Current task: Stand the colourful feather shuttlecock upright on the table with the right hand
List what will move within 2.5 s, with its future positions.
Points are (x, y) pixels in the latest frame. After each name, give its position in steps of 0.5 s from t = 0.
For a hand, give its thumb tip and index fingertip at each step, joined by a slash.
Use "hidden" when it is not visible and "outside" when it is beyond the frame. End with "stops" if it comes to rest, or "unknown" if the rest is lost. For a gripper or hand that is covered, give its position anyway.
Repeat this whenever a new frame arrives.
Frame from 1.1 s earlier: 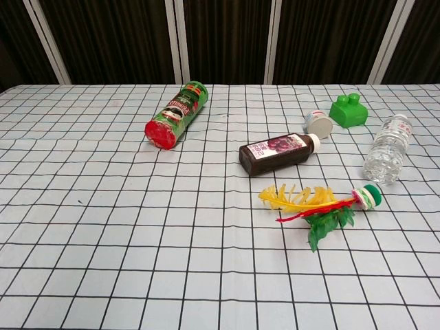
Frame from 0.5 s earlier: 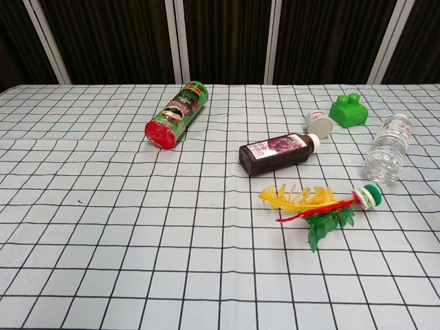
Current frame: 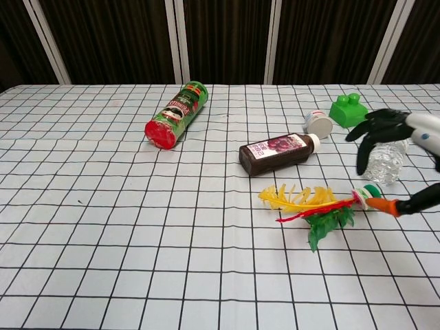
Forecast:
colourful feather shuttlecock: (326, 208) (326, 208) (325, 208) (331, 200) (367, 164) (389, 153)
right robot hand: (366, 201)/(360, 174) (304, 224)/(302, 201) (289, 219)/(289, 205) (306, 191)/(306, 186) (373, 123)/(375, 118) outside

